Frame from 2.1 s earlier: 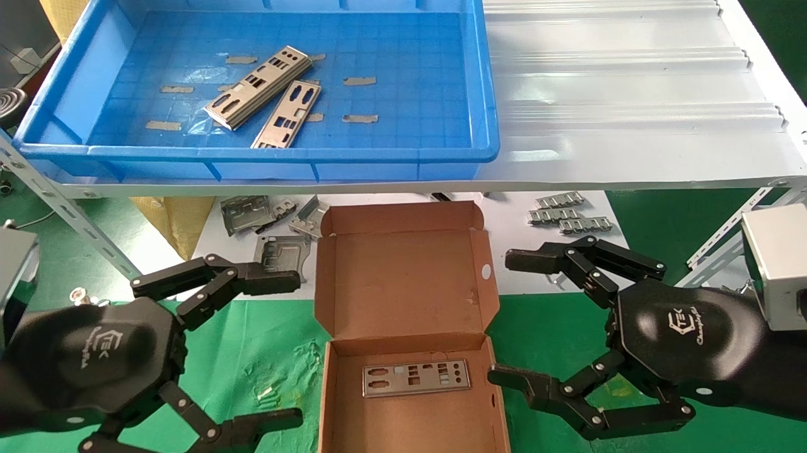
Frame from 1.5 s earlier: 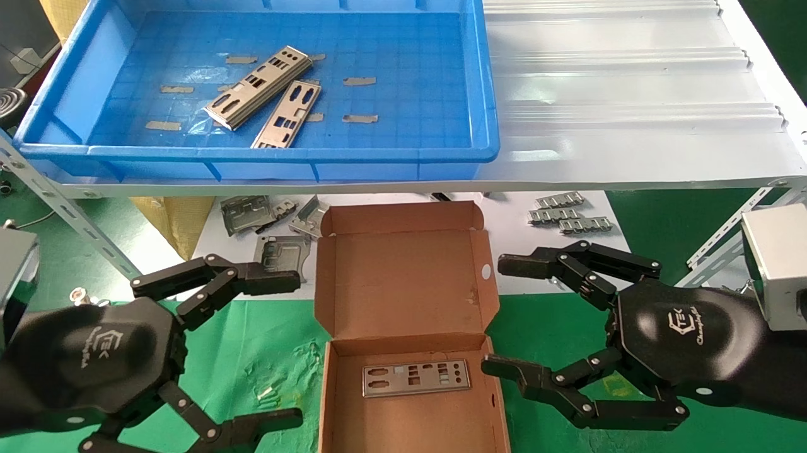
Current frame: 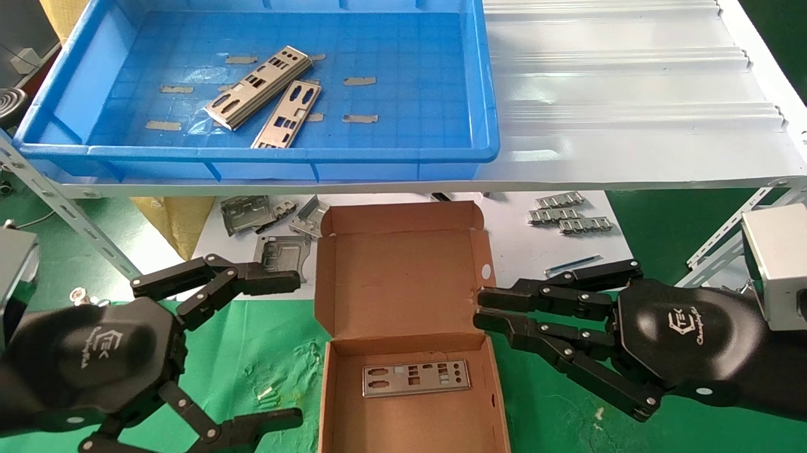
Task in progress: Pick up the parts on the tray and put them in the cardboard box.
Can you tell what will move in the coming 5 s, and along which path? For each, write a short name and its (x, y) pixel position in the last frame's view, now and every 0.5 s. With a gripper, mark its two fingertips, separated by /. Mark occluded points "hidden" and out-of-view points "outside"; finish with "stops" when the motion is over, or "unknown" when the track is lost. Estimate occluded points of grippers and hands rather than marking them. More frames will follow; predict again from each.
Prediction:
robot's left gripper: (292, 405)/(291, 295) (292, 405)/(291, 295) (292, 405)/(291, 295) (295, 401)/(294, 293) (315, 264)/(298, 188) (327, 135)/(298, 90) (327, 120)/(295, 89) (328, 115)/(293, 92) (328, 114)/(292, 91) (327, 113)/(292, 89) (334, 106)/(305, 86)
robot's right gripper: (476, 322)/(480, 292) (476, 309)/(477, 303) (476, 309)/(477, 303) (476, 309)/(477, 303) (476, 314)/(478, 299) (478, 334)/(484, 282) (488, 360)/(497, 264) (495, 372)/(504, 258) stops

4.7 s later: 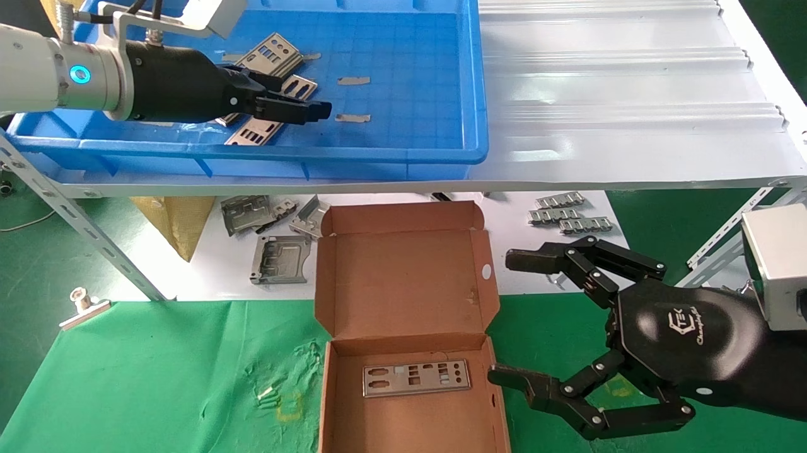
silver metal I/O shield plate: (271, 112) (283, 110) (287, 109) (281, 110) (280, 113) (282, 116) (283, 113) (289, 126) (328, 228) (367, 330) (402, 374)
silver metal I/O shield plate: (246, 73) (247, 79) (248, 82) (246, 79) (242, 74) (233, 78) (223, 86) stops
robot's left gripper: (330, 112)/(296, 88) (333, 103)/(308, 86) (329, 97)/(306, 79) (329, 104)/(298, 79) (327, 112)/(293, 85) (328, 110)/(299, 89) (326, 102)/(310, 90) (331, 56)/(318, 45) (369, 85)/(360, 68) (420, 321)/(422, 294) (457, 407)/(460, 383)

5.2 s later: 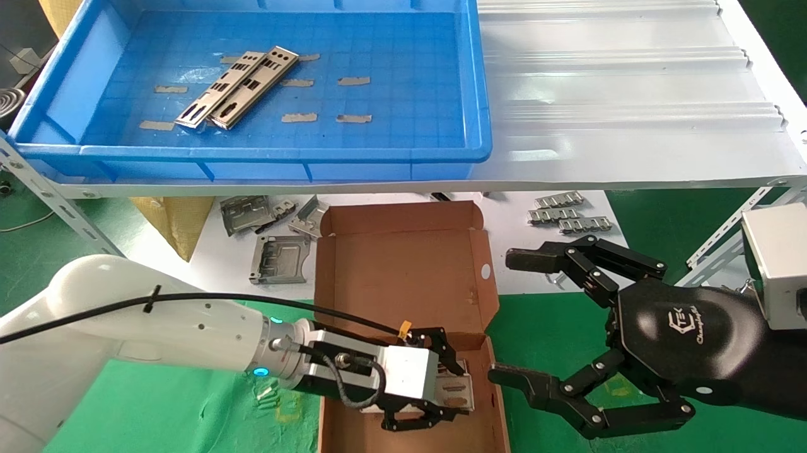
silver metal I/O shield plate: (416, 391) (417, 369) stops
robot's left gripper: (461, 403)/(464, 381) (460, 393)/(462, 370) (467, 405)/(469, 362) (476, 420)/(474, 347) (457, 406)/(453, 328) (413, 379)/(406, 301) (363, 370)/(356, 285) (312, 386)/(309, 287) (288, 409)/(288, 297) stops

